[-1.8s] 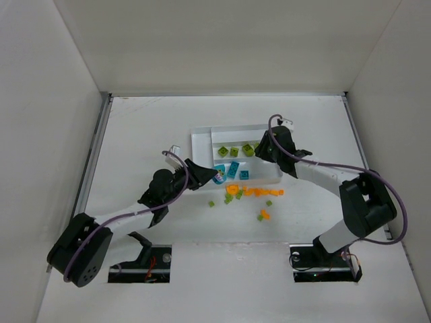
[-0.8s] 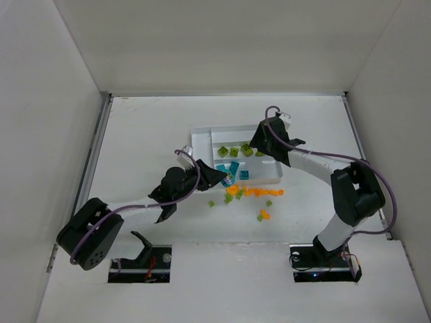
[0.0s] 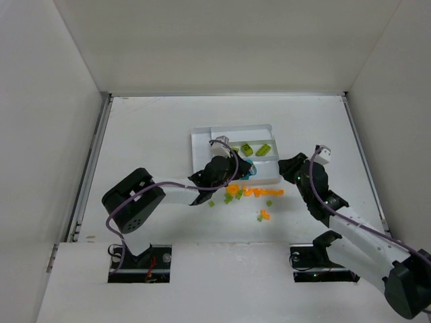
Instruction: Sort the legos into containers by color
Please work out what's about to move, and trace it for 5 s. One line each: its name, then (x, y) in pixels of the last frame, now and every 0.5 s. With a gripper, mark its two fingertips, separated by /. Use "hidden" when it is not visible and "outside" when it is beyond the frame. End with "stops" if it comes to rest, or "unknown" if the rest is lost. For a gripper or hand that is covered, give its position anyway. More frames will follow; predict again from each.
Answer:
teal rounded brick: (249, 169) hidden (260, 170) stops
robot's left gripper: (243, 165)/(250, 164) (249, 165)/(259, 163) (238, 166)/(243, 165) (203, 181)/(209, 180) (194, 191)/(205, 191) (194, 197)/(206, 197) (198, 201)/(210, 201) (200, 204)/(212, 205) (208, 202)/(217, 204) (212, 201)/(218, 202) (209, 196)/(214, 197)
robot's right gripper: (280, 161)/(283, 163) (277, 164)/(285, 168) (253, 191)/(256, 191) (223, 203)/(234, 200) (222, 200)/(229, 198) (224, 200)/(228, 200) (223, 199)/(228, 198) (226, 196)/(229, 195) (227, 187)/(230, 186) (228, 181)/(231, 180) (219, 175)/(222, 175)

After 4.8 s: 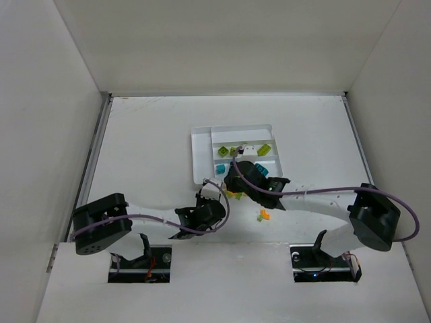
robot's left gripper: (211, 200)/(216, 202) (197, 185)/(202, 186) (190, 181)/(195, 180) (199, 169)/(204, 169) (199, 165)/(210, 164) (206, 188)/(214, 189) (207, 193)/(218, 195) (207, 192)/(219, 195) (213, 190)/(226, 192) (215, 188)/(228, 192) (217, 190)/(228, 194)
robot's right gripper: (226, 179)/(229, 178) (206, 169)/(209, 169) (207, 154)/(214, 154) (241, 187)/(245, 187) (235, 201)/(244, 200) (236, 195)/(242, 195) (236, 191)/(239, 191) (233, 183)/(237, 183) (239, 174)/(242, 174) (238, 169)/(242, 169) (235, 169)/(239, 169)

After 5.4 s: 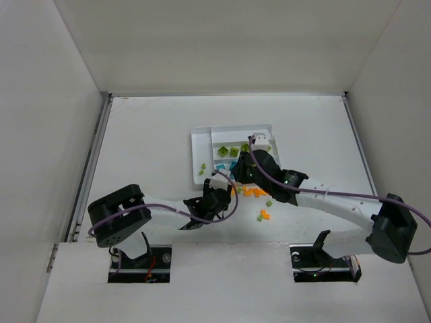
robot's left gripper: (216, 191)/(226, 194) (219, 189)/(225, 191) (214, 191)/(218, 192) (189, 178)/(194, 177) (193, 172)/(197, 171) (198, 165)/(206, 165) (205, 166)/(212, 166) (216, 189)/(223, 190) (217, 197)/(227, 200) (220, 199)/(230, 202) (227, 197)/(231, 199)
robot's right gripper: (233, 169)/(236, 169) (230, 170)/(233, 169) (219, 166)/(222, 166) (205, 150)/(208, 150) (217, 154)/(220, 154) (236, 195)/(240, 195) (238, 193)/(243, 193) (239, 189)/(244, 189) (241, 188)/(244, 188) (242, 181)/(245, 181) (245, 183)/(248, 184)

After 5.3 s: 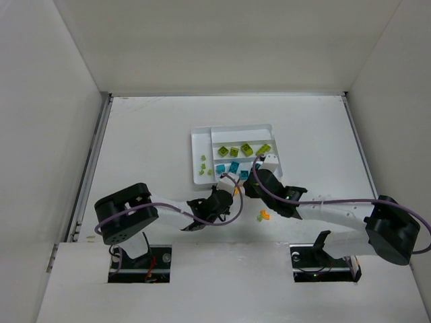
robot's left gripper: (228, 196)/(230, 197) (222, 195)/(224, 196) (198, 183)/(200, 183) (192, 180)/(194, 180) (199, 172)/(202, 172) (199, 169)/(206, 169) (224, 185)/(232, 188) (240, 208)/(248, 214) (252, 216)/(260, 224) (255, 215)/(262, 222) (258, 214)/(261, 217)
robot's right gripper: (245, 183)/(248, 184) (243, 183)/(245, 183) (210, 165)/(213, 165) (204, 156)/(212, 155) (256, 179)/(259, 180) (265, 201)/(276, 204) (265, 200)/(273, 203) (265, 198)/(269, 199) (263, 187)/(264, 188) (264, 192)/(267, 193) (266, 197)/(271, 199)

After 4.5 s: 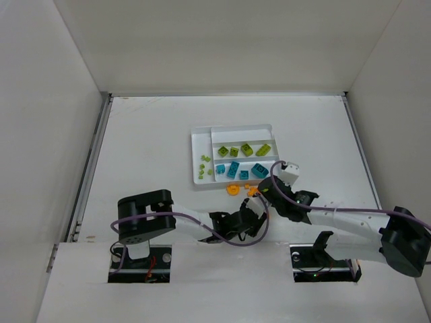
robot's left gripper: (255, 215)/(262, 222) (258, 214)/(261, 217) (240, 213)/(243, 216) (213, 180)/(217, 180) (204, 161)/(208, 161) (200, 160)/(212, 159) (185, 163)/(201, 160) (186, 175)/(195, 174) (212, 190)/(223, 192) (225, 189)/(233, 190) (225, 190)/(230, 190)
robot's right gripper: (264, 192)/(267, 193) (266, 197)/(271, 199) (262, 200)/(269, 202) (258, 199)/(267, 202) (256, 200)/(262, 201) (256, 200)/(258, 201) (229, 179)/(232, 179) (206, 166)/(214, 166) (235, 170)/(237, 170) (253, 196)/(262, 198) (256, 209)/(268, 211)

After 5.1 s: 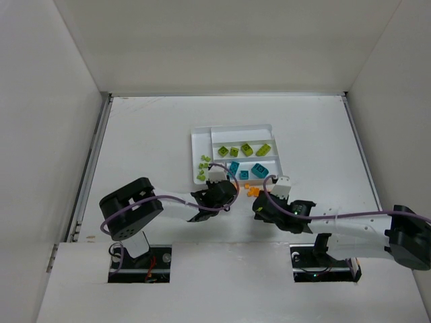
round orange lego: (233, 189) (231, 190) (228, 188) (226, 153) (226, 134) (223, 136) stops
robot's left gripper: (226, 189)/(231, 189) (228, 188)/(230, 188) (222, 185)/(223, 185) (219, 152)/(220, 152) (219, 134)/(221, 134) (214, 136)/(220, 135) (210, 163)/(216, 162) (232, 188)/(239, 189) (247, 193)/(254, 195) stops
robot's right gripper: (256, 210)/(269, 211) (257, 212)/(270, 212) (255, 213)/(261, 213) (252, 213)/(255, 213) (249, 210)/(253, 210) (249, 192)/(252, 192) (241, 145)/(244, 146) (240, 130)/(245, 131) (253, 140)/(259, 141) (265, 171)/(271, 173) (264, 183)/(271, 186)

